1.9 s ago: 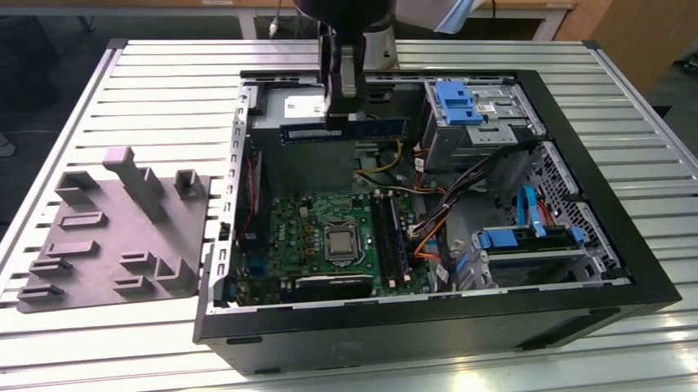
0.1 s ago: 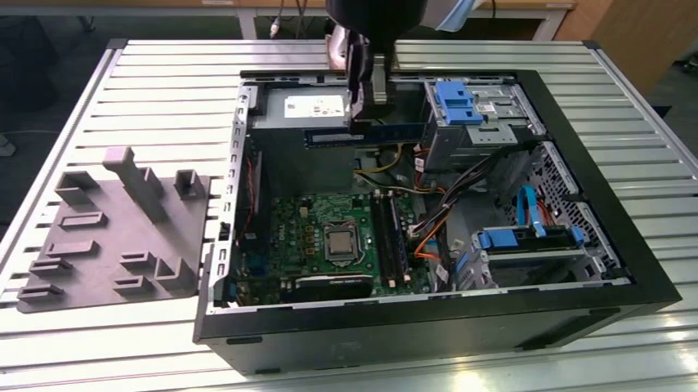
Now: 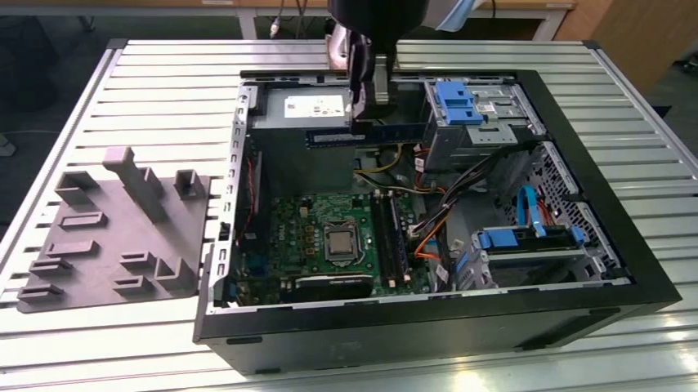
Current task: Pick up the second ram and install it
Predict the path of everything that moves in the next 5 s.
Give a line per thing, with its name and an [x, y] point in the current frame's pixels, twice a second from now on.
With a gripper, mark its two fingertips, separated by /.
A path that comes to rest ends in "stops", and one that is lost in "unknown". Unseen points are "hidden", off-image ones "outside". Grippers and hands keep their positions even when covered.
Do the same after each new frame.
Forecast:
blue RAM stick: [366, 135] [373, 136] [376, 139] [378, 142] [378, 146] [378, 149] [378, 151] [378, 152] [377, 154] stops
robot gripper: [360, 133]/[360, 126] [367, 134]/[367, 127] [371, 137]/[370, 130] [373, 140]/[372, 134] [373, 144]/[372, 137] [374, 148]/[373, 141] [374, 150]/[373, 143] [373, 151]/[372, 144] [373, 152]/[372, 145] [372, 155]/[371, 148] [372, 157]/[371, 151]

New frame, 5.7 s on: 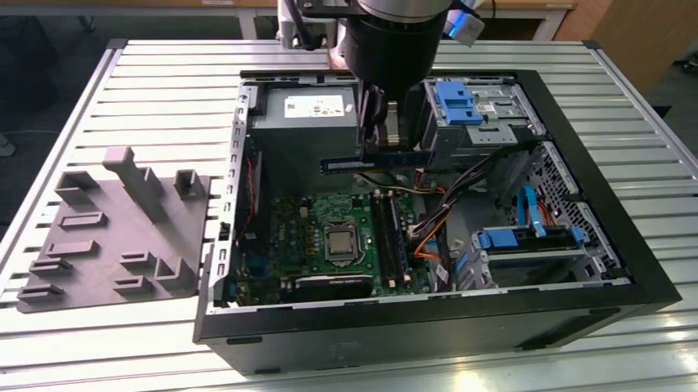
blue RAM stick: [375, 162] [375, 164] [374, 166] [374, 168] [374, 170] [374, 171] [373, 172] stops
robot gripper: [371, 161]/[370, 155] [370, 164]/[369, 157] [370, 166]/[369, 159] [370, 168]/[369, 162] [370, 169]/[369, 163] [370, 171]/[369, 164] [370, 172]/[369, 166] stops

